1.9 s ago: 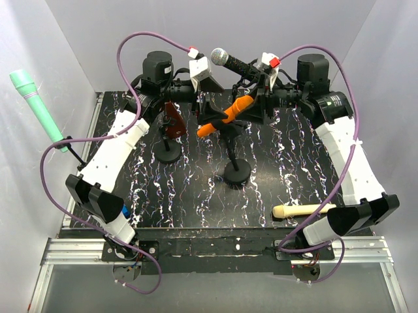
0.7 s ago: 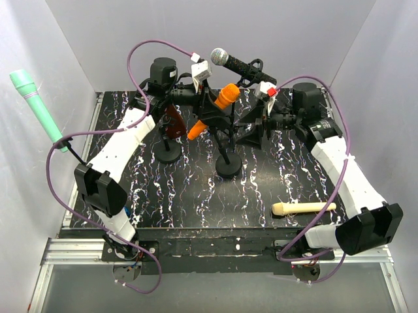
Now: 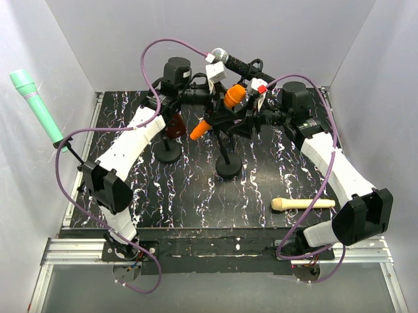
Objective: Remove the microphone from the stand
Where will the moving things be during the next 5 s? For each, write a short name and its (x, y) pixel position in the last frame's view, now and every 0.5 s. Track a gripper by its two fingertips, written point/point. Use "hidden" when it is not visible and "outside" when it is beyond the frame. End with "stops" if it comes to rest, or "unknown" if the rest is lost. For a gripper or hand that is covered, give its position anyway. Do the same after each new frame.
orange microphone: (219, 112) (221, 112) (207, 109) (206, 110) (207, 113) (209, 115) (205, 115) (202, 114) stops
black round-base microphone stand: (224, 147) (225, 147) (212, 150) (212, 152) (215, 154) (215, 156) (212, 154) (210, 152) stops
robot's left gripper: (234, 100)/(238, 116) (241, 99)/(244, 109) (229, 99)/(229, 109) (229, 100)/(229, 110) (230, 104)/(229, 114) (231, 106)/(231, 116) (228, 105)/(228, 115) (226, 104)/(226, 113) (223, 106)/(220, 114) (223, 108)/(220, 116) (223, 104)/(221, 113)
robot's right gripper: (227, 129)/(231, 116) (228, 132)/(233, 117) (225, 137)/(229, 117) (212, 132)/(215, 113) (211, 132)/(212, 120) (212, 134)/(215, 122) (212, 135)/(213, 127) (211, 139)/(212, 129) (210, 135)/(211, 117) (202, 135)/(202, 121) (204, 134)/(205, 123)

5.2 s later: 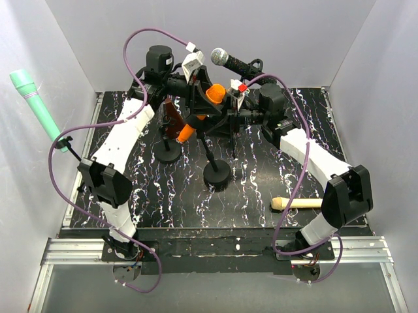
orange microphone: (202, 112) (198, 116) (197, 116) (195, 116) (197, 117) (197, 118) (197, 117) (201, 107) (202, 82) (202, 80) (203, 74)
black round-base microphone stand: (210, 153) (209, 156) (204, 151) (198, 146) (203, 152) (205, 154) (204, 156) (205, 158) (209, 158) (213, 158) (214, 158)
robot's left gripper: (224, 103)/(222, 112) (221, 108)/(219, 117) (220, 108)/(219, 117) (220, 108)/(218, 117) (220, 110)/(217, 118) (221, 111)/(217, 118) (221, 111)/(217, 118) (221, 95)/(218, 105) (220, 65)/(218, 79) (219, 63)/(220, 76) (218, 54)/(222, 64)
robot's right gripper: (205, 133)/(206, 122) (202, 142)/(203, 128) (203, 136)/(203, 136) (204, 143)/(204, 128) (203, 137)/(203, 119) (203, 137)/(200, 121) (199, 134)/(198, 129) (203, 138)/(203, 130) (204, 141)/(204, 130) (217, 139)/(219, 123) (216, 105)/(221, 86)

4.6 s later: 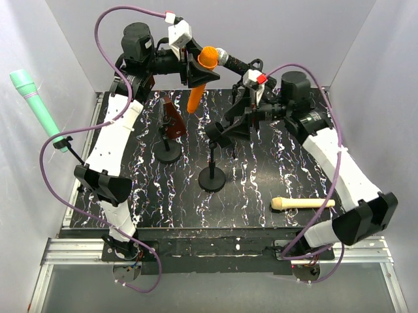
orange microphone: (202, 78) (204, 73) (211, 76) (223, 79) (281, 116) (301, 171) (301, 176) stops
robot's left gripper: (218, 62)/(220, 74) (218, 52)/(222, 61) (227, 54)/(231, 63) (228, 50)/(236, 66) (227, 60)/(236, 80) (211, 76)/(222, 98) (208, 78)/(219, 100) (202, 85)/(214, 108) (200, 88)/(212, 111) (180, 101)/(195, 127) (187, 129)/(197, 152)
robot's right gripper: (221, 132)/(223, 114) (211, 98)/(218, 82) (197, 88)/(204, 76) (211, 86)/(216, 79) (272, 123)/(279, 114) (300, 178)/(301, 169) (303, 184)/(301, 176) (302, 186)/(299, 171) (301, 184)/(299, 168) (288, 151)/(293, 130) (234, 142)/(234, 119)

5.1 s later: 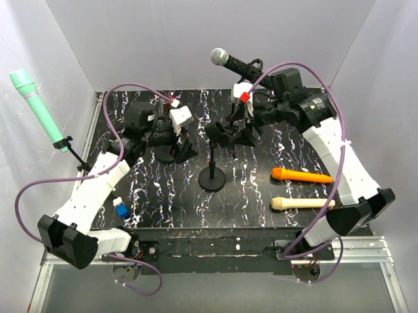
black round-base microphone stand: (214, 158) (214, 158) (214, 158) (214, 158) (214, 158) (205, 158) (204, 161) (203, 172) (202, 174) (202, 169) (211, 162)
robot's left gripper: (188, 132)/(199, 153) (190, 140)/(201, 158) (204, 153)/(211, 170) (212, 161)/(215, 170) (215, 159)/(218, 166) (206, 157)/(209, 162) (201, 150)/(210, 165) (204, 163)/(205, 172) (199, 157)/(198, 172) (202, 171)/(202, 175) (210, 162)/(213, 168)
robot's right gripper: (229, 141)/(230, 120) (218, 142)/(219, 125) (218, 146)/(219, 131) (212, 148)/(213, 137) (212, 146)/(212, 136) (219, 139)/(224, 132) (231, 143)/(236, 139) (237, 163)/(238, 152) (236, 163)/(237, 153) (237, 160)/(238, 150) (244, 152)/(250, 151)

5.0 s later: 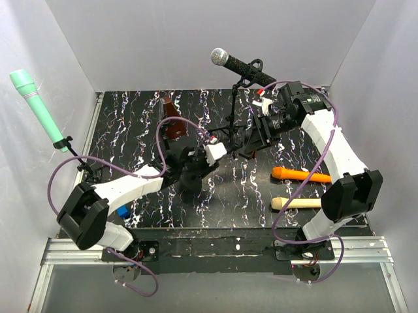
black round-base microphone stand: (212, 161) (212, 158) (213, 156) (215, 158) (213, 154) (214, 158) (223, 153) (224, 155) (220, 157) (216, 158) (214, 158)
robot's left gripper: (211, 160)/(215, 168) (206, 151)/(210, 163) (216, 158)/(216, 164) (218, 155)/(223, 163) (215, 147)/(219, 156) (220, 157)/(221, 161) (223, 141)/(232, 151) (213, 139)/(224, 154) (201, 149)/(211, 163) (214, 143)/(219, 153) (208, 151)/(215, 165)
robot's right gripper: (245, 151)/(251, 150) (246, 147)/(251, 143) (243, 146)/(248, 140) (243, 141)/(249, 139) (243, 141)/(248, 137) (242, 140)/(248, 137) (241, 133)/(248, 129) (232, 145)/(238, 135) (227, 150)/(231, 140) (219, 148)/(223, 138) (216, 154)/(220, 145)

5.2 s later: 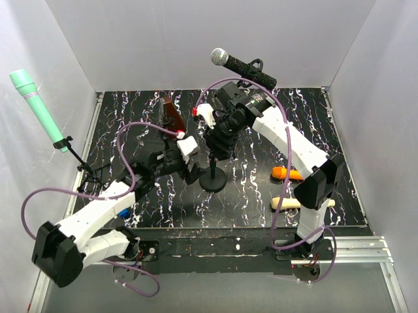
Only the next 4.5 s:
black round-base microphone stand: (214, 158) (209, 151) (202, 137) (200, 133) (200, 136) stops
robot's left gripper: (198, 153)/(208, 170) (182, 155)/(194, 171) (175, 146)/(188, 161) (176, 145)/(189, 160) (182, 131)/(195, 146) (202, 93)/(216, 108) (220, 74)/(238, 83) (222, 69)/(239, 65) (228, 62)/(238, 59) (232, 60)/(239, 57)
robot's right gripper: (217, 157)/(221, 148) (210, 150)/(215, 142) (203, 135)/(208, 127) (198, 129)/(206, 118) (196, 123)/(203, 109) (246, 88)/(261, 70) (257, 77)/(275, 63) (251, 79)/(267, 63) (236, 79)/(249, 60) (241, 76)/(249, 61)

